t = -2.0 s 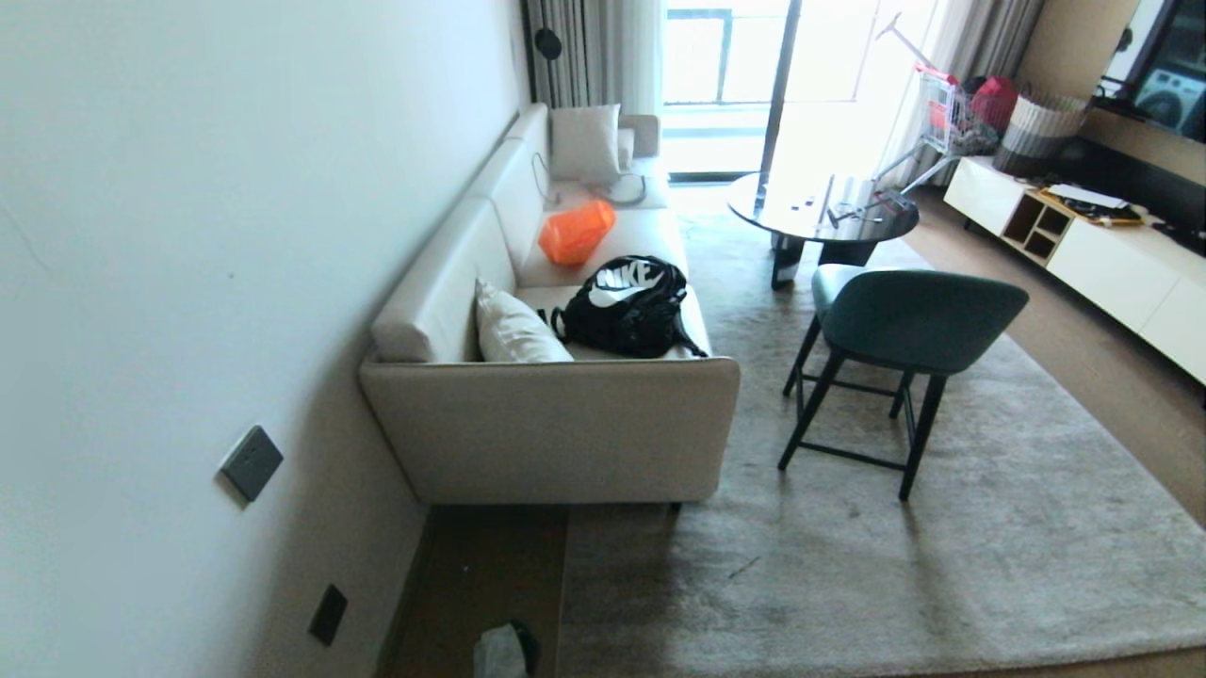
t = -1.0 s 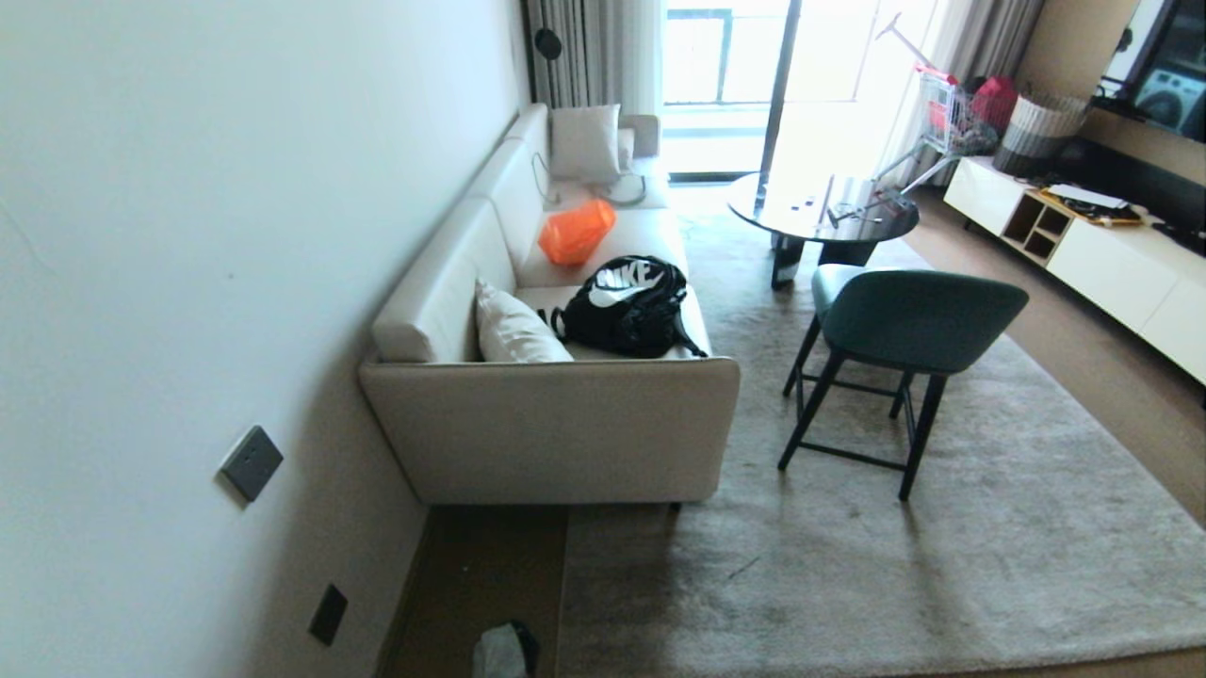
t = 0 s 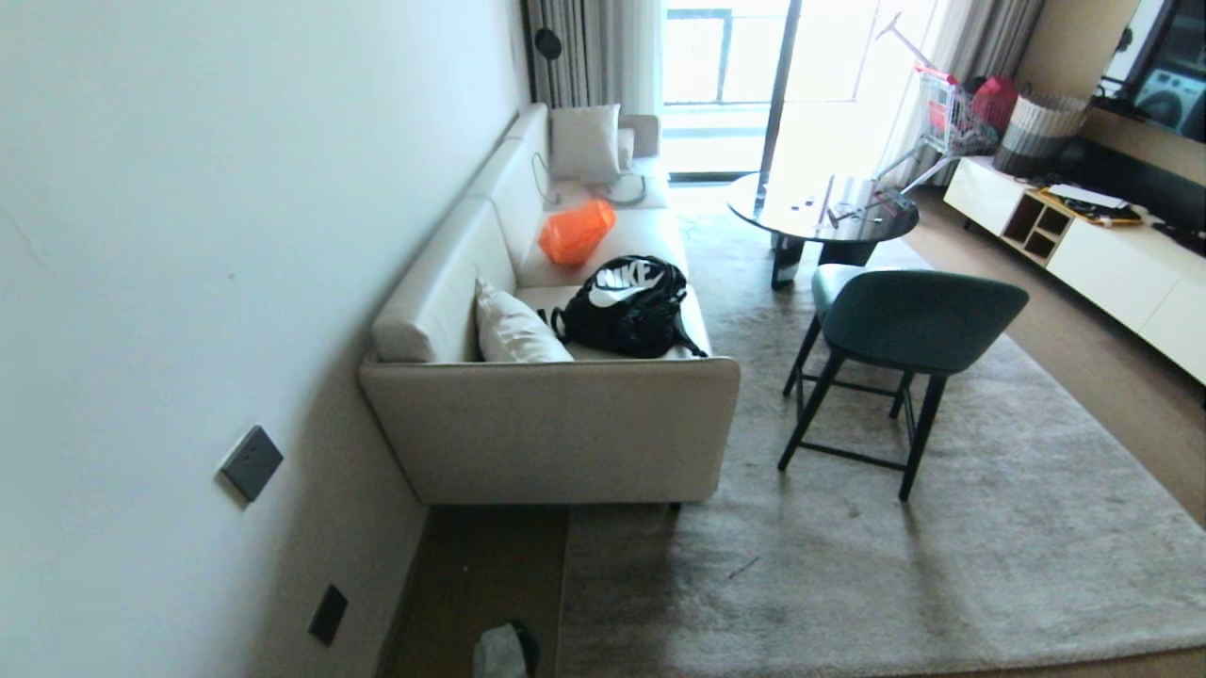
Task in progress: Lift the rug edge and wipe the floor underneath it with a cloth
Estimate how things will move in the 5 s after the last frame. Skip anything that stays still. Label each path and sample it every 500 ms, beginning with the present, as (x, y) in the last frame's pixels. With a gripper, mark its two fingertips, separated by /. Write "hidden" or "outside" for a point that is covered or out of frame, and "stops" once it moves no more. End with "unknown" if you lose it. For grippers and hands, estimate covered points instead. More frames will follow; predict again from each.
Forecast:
grey and black cloth: (505, 655) (503, 650) (500, 644) (496, 635) (490, 621) (484, 607) (480, 597) stops

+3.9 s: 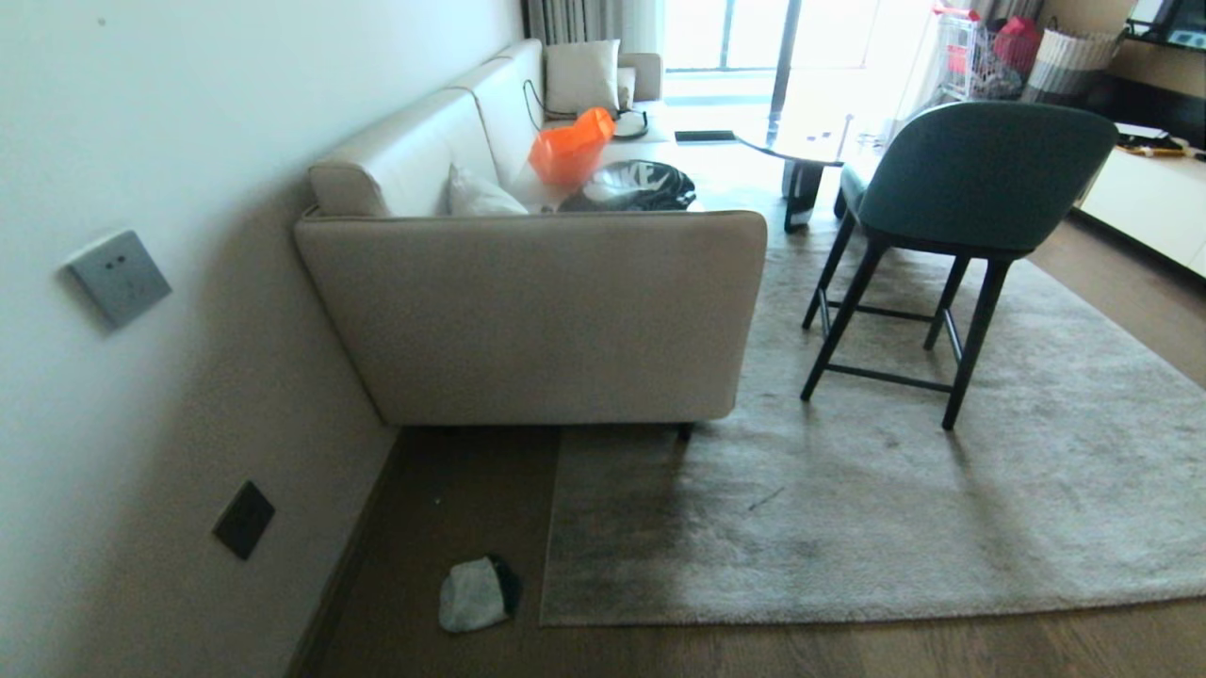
grey and black cloth: (479, 593) (479, 593) (479, 593) (478, 590) (477, 571) (476, 548) (473, 520) (469, 493) (463, 468) (456, 443) (449, 418)

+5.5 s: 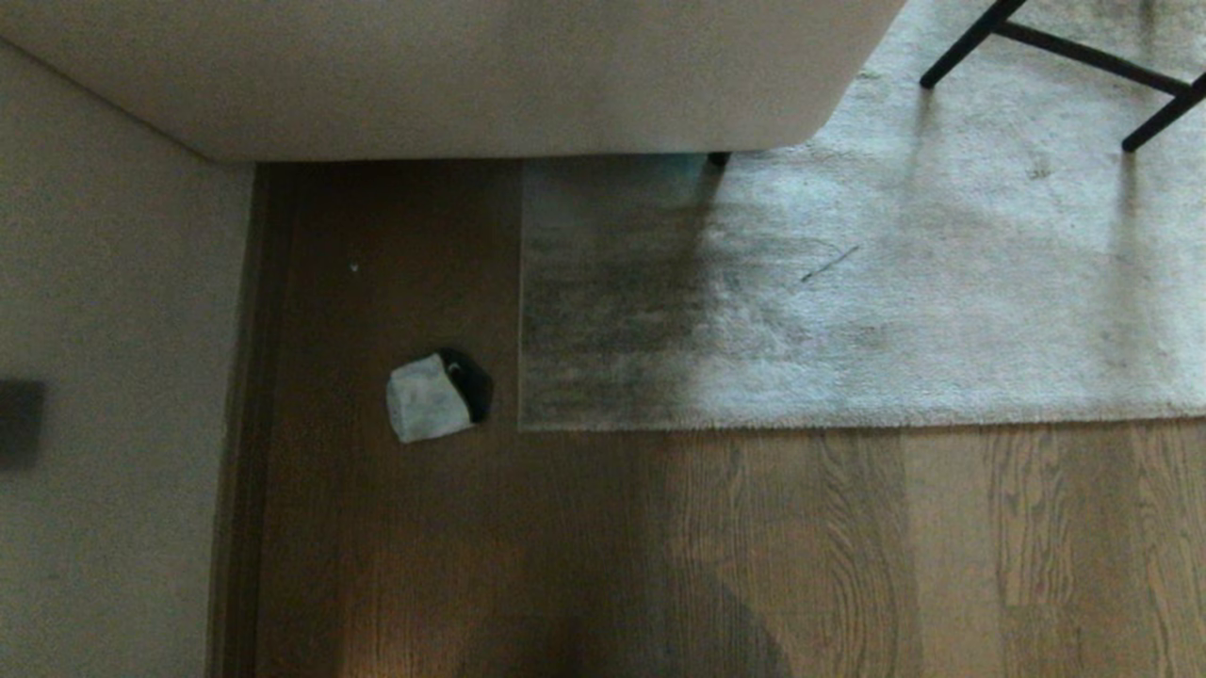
grey and black cloth: (439, 395) (425, 369) (405, 347) (383, 325) (361, 304) stops
robot's left gripper: outside outside outside outside outside outside outside outside outside outside (129, 664)/(133, 664)

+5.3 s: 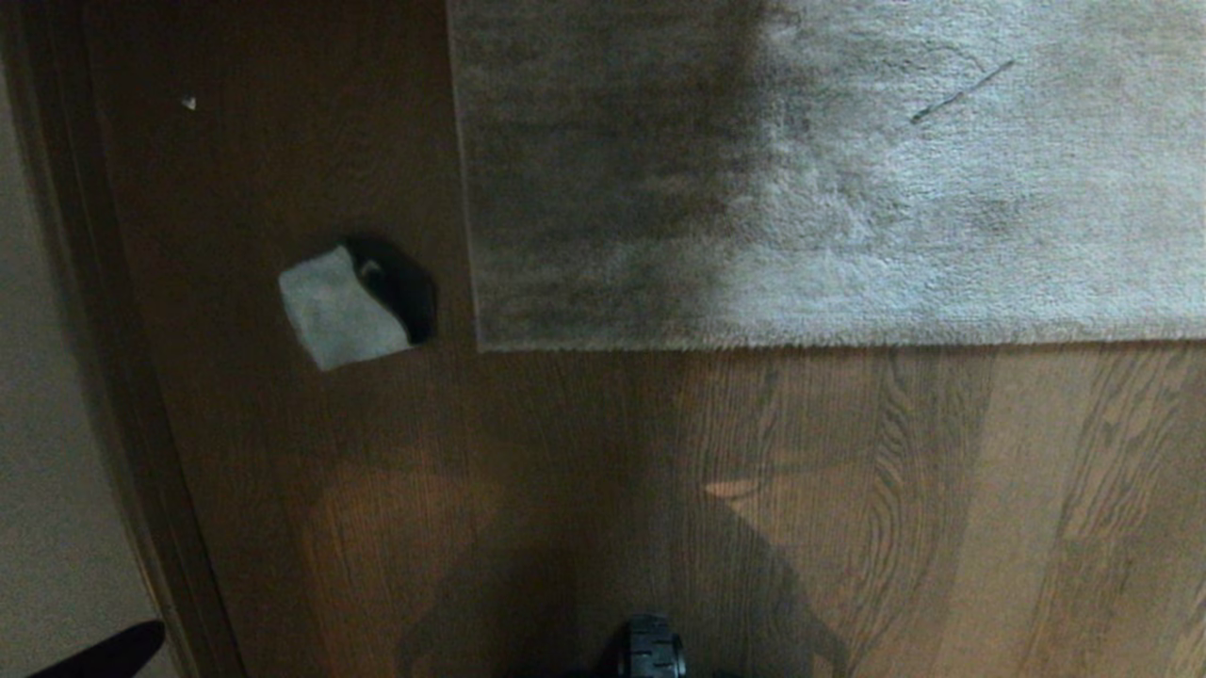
robot's left gripper: (151, 634)/(155, 634) (220, 562)/(223, 562) (220, 532)/(275, 536) (191, 479)/(289, 483) (170, 423)/(285, 425) (174, 380)/(294, 380) (172, 346)/(294, 346) (190, 308)/(306, 306) (214, 302)/(323, 300) (240, 312)/(343, 311) (263, 320)/(360, 320)

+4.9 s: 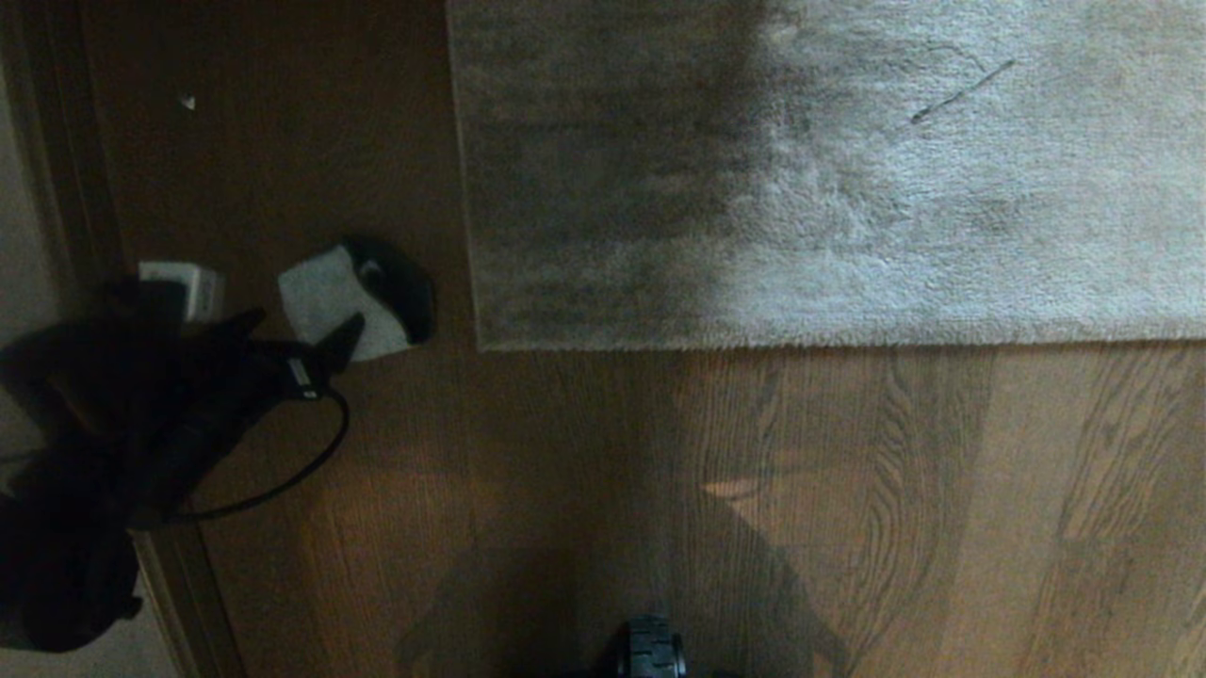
grey and black cloth: (358, 301) (358, 301) (358, 301) (358, 301) (359, 296) (364, 290) (372, 290) (380, 294) (375, 290) (357, 295) (308, 309)
robot's left gripper: (261, 321)/(358, 320) (276, 323)/(370, 323) (295, 333)/(384, 333) (305, 328)/(392, 328) (308, 309)/(394, 309) (310, 290)/(396, 289) (327, 293)/(390, 294) (354, 301)/(360, 301) (345, 297)/(352, 297) (326, 301)/(333, 301) (280, 323)/(288, 323)

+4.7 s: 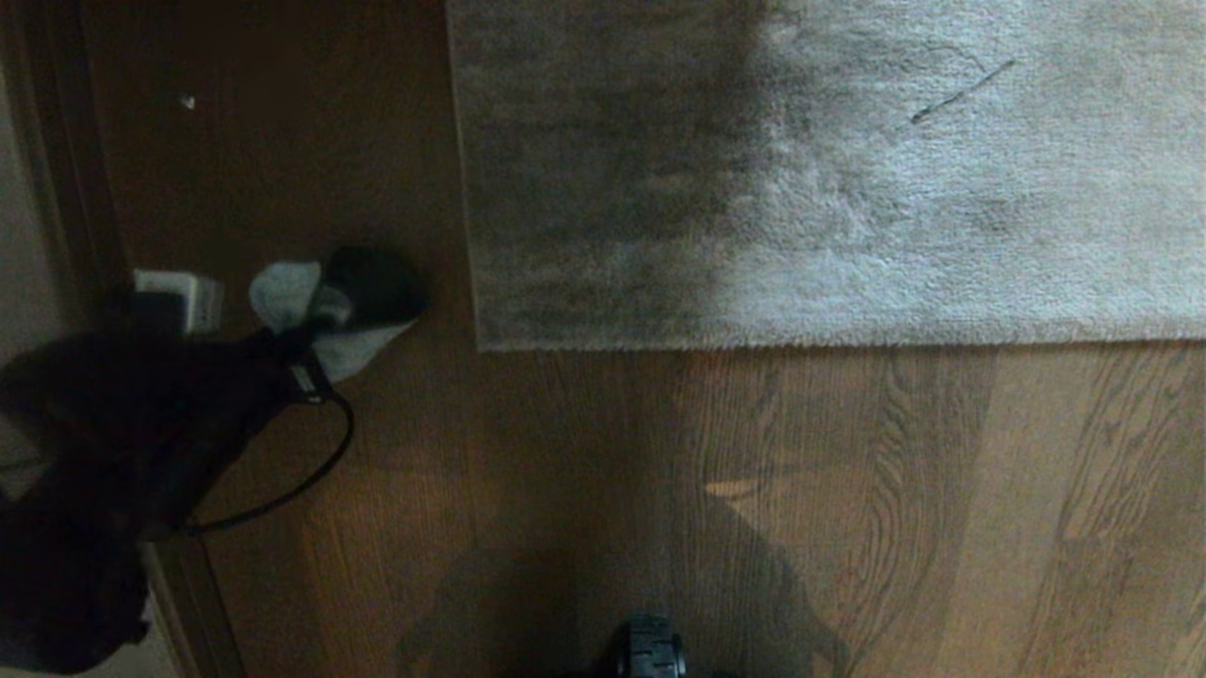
grey and black cloth: (335, 311) (284, 308) (249, 342) (222, 421) (203, 546) (184, 644) (175, 672) (173, 670) (170, 669) (159, 667) (145, 666)
robot's left gripper: (308, 318)/(315, 318) (258, 316)/(267, 317) (220, 344)/(229, 344) (187, 420)/(197, 421) (157, 555)/(168, 556) outside outside outside outside outside outside

